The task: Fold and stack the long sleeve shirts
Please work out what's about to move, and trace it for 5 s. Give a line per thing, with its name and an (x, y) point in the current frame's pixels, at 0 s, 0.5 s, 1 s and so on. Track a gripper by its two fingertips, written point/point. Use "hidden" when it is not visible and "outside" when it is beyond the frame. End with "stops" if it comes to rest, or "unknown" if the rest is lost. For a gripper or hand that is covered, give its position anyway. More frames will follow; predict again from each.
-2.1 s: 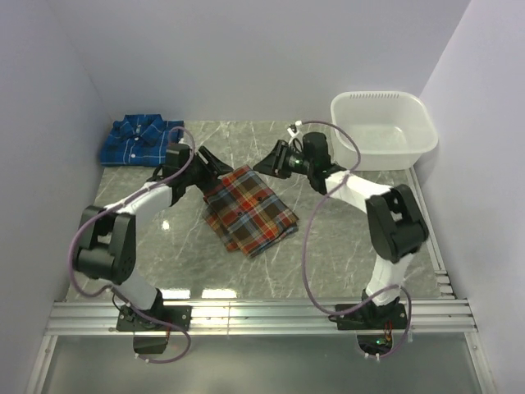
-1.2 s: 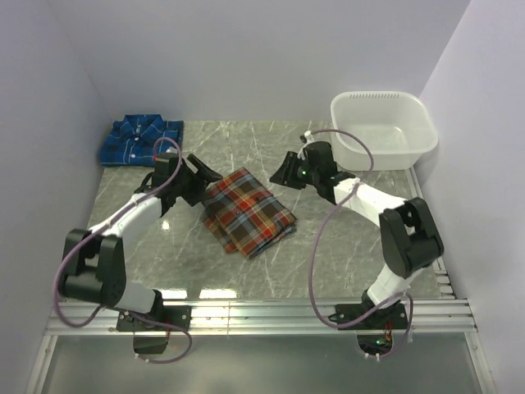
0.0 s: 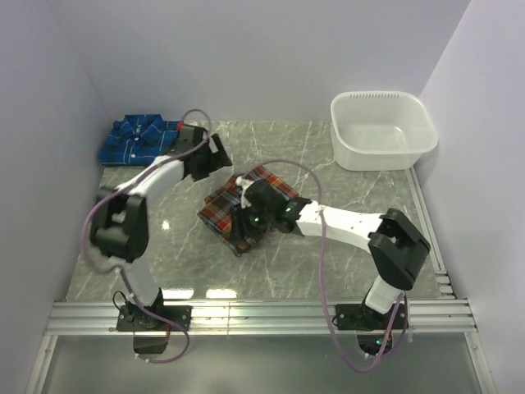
red and brown plaid shirt: (249, 209) (250, 209) (250, 209) (246, 206) (242, 206) (240, 206) (236, 207) (234, 206) stops
robot's left gripper: (210, 175)/(231, 163) (213, 235)/(232, 220) (231, 244)/(247, 232) (219, 223)/(221, 223) (196, 214)/(215, 203) (209, 211)/(221, 203) (198, 209)/(209, 197) (206, 187)/(215, 176) (194, 183)/(209, 167) (225, 181)/(254, 181) (265, 214)/(284, 230)
robot's right gripper: (231, 239)/(242, 235) (289, 182)/(304, 184) (287, 187)/(299, 188) (284, 219)/(286, 220) (271, 211)/(280, 214) (269, 221)/(272, 222) (274, 209)/(277, 210) (264, 178)/(266, 180) (281, 184)/(284, 187) (301, 175)/(319, 182) (332, 198)/(353, 209)

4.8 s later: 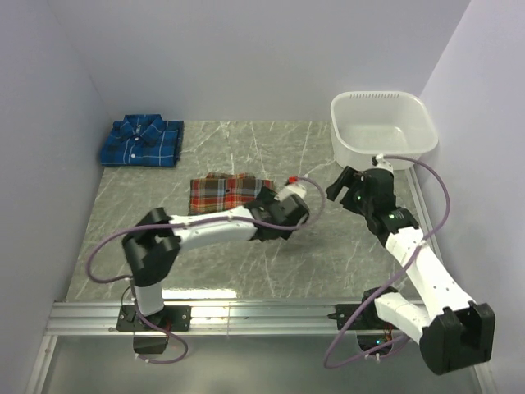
red and brown plaid shirt: (231, 206) (231, 206) (231, 206) (232, 208) (235, 209) (234, 209) (235, 211) (236, 215) (256, 208) (302, 177) (322, 173)
robot's left gripper: (258, 209)/(281, 223) (263, 217)/(277, 232) (267, 225)/(270, 230) (268, 225)/(268, 225) (266, 228)/(266, 228) (266, 225)/(266, 225) (270, 227)/(270, 227) (269, 225)/(282, 229) (204, 179)/(226, 174) (169, 191)/(190, 184) (164, 192)/(184, 184)
robot's right gripper: (328, 190)/(349, 200) (333, 203)/(354, 214) (328, 206)/(347, 218) (299, 209)/(311, 223) (271, 203)/(279, 217) (263, 208)/(273, 221) (254, 205)/(263, 217) (259, 213)/(259, 214) (271, 204)/(272, 204) (312, 159)/(314, 159) (298, 173)/(299, 172)

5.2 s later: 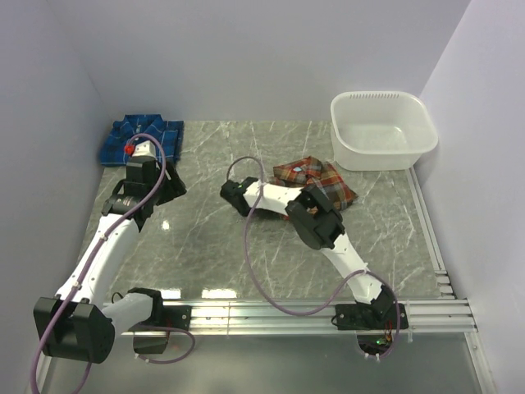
red and brown plaid shirt: (310, 191) (288, 201) (287, 203) (282, 205) stops
robot's left gripper: (164, 193)/(183, 185) (160, 192)/(180, 183) (156, 188)/(175, 177) (177, 192)/(193, 180) (211, 208)/(223, 198) (229, 211)/(239, 203) (236, 208)/(239, 205) stops
robot's right gripper: (289, 200)/(290, 198) (266, 217)/(268, 209) (240, 226)/(247, 214) (273, 229)/(277, 227) (267, 245)/(275, 241) (248, 208)/(262, 202) (239, 199)/(251, 195) (240, 197)/(252, 193) (246, 196)/(246, 196) (243, 193)/(243, 193) (239, 199)/(239, 199)

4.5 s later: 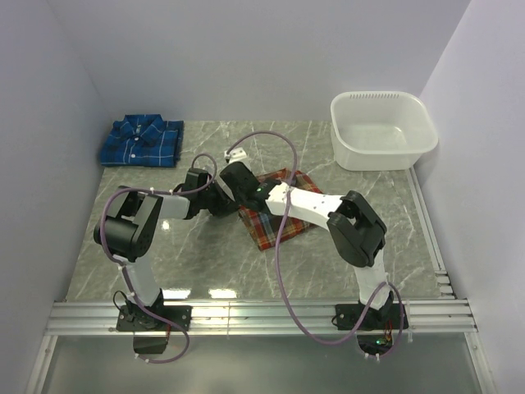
red and brown plaid shirt: (282, 208) (282, 208) (282, 209) (280, 209) (275, 208) (266, 207) (258, 205) (252, 204) (247, 203) stops
robot's left gripper: (239, 207)/(239, 207) (238, 208)/(238, 208) (232, 211)/(236, 208) (218, 202)/(230, 192) (254, 203)/(261, 199) (244, 215)/(251, 210) (214, 199)/(221, 192) (194, 185)/(212, 171) (196, 219)/(214, 206) (203, 225)/(218, 215) (206, 225)/(221, 214)
robot's right gripper: (243, 193)/(243, 193) (239, 199)/(239, 199) (234, 201)/(243, 197) (269, 193)/(277, 193) (265, 210)/(271, 212) (266, 229)/(271, 231) (227, 237)/(232, 238) (250, 196)/(263, 198) (277, 204)/(295, 205) (274, 213)/(283, 214) (275, 223)/(275, 223)

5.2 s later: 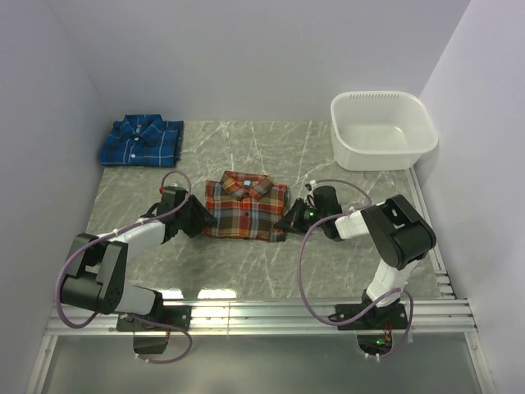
red and brown plaid shirt: (246, 209) (246, 211) (246, 211) (247, 211) (247, 211) (247, 211) (248, 211) (248, 211) (248, 211) (267, 225) (285, 239)
blue plaid shirt: (142, 142) (142, 142) (142, 142) (142, 142) (142, 142) (142, 142) (142, 142) (145, 144) (153, 151) (200, 169) (227, 180)
robot's left gripper: (207, 228)/(216, 220) (207, 231)/(215, 225) (206, 232)/(214, 225) (206, 232)/(214, 225) (205, 232)/(214, 224) (191, 211)/(207, 195) (163, 158)/(180, 144) (166, 163)/(177, 158) (177, 169)/(178, 168) (235, 193)/(236, 193) (253, 208)/(267, 197)
robot's right gripper: (275, 227)/(275, 227) (277, 218)/(281, 220) (276, 199)/(279, 201) (288, 210)/(291, 212) (281, 230)/(284, 231) (289, 223)/(294, 225) (296, 210)/(308, 211) (299, 219)/(310, 219) stops

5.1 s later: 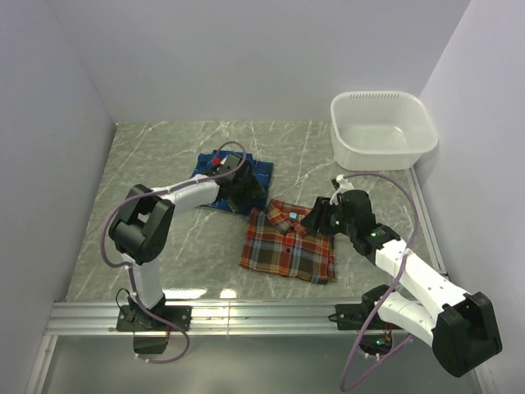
red and brown plaid shirt: (290, 243) (290, 243) (290, 243) (290, 243) (290, 243) (290, 243) (290, 241) (287, 240) (286, 230) (281, 180) (240, 168)
blue plaid shirt: (231, 182) (230, 182) (223, 184) (217, 186) stops
robot's left gripper: (247, 207)/(264, 195) (210, 173)/(224, 164) (188, 192)/(198, 181) (183, 190)/(202, 172) (231, 250)/(255, 245) (236, 263)/(256, 259) (240, 265)/(254, 261) (247, 264)/(248, 264) (246, 249)/(246, 249) (240, 204)/(241, 204) (200, 195)/(201, 195)
robot's right gripper: (302, 222)/(312, 222) (296, 230)/(306, 231) (291, 234)/(300, 234) (296, 219)/(316, 220) (322, 209)/(345, 217) (321, 222)/(342, 232) (318, 222)/(334, 230) (319, 229)/(321, 229) (317, 205)/(317, 205) (305, 149)/(305, 149) (259, 141)/(259, 141)

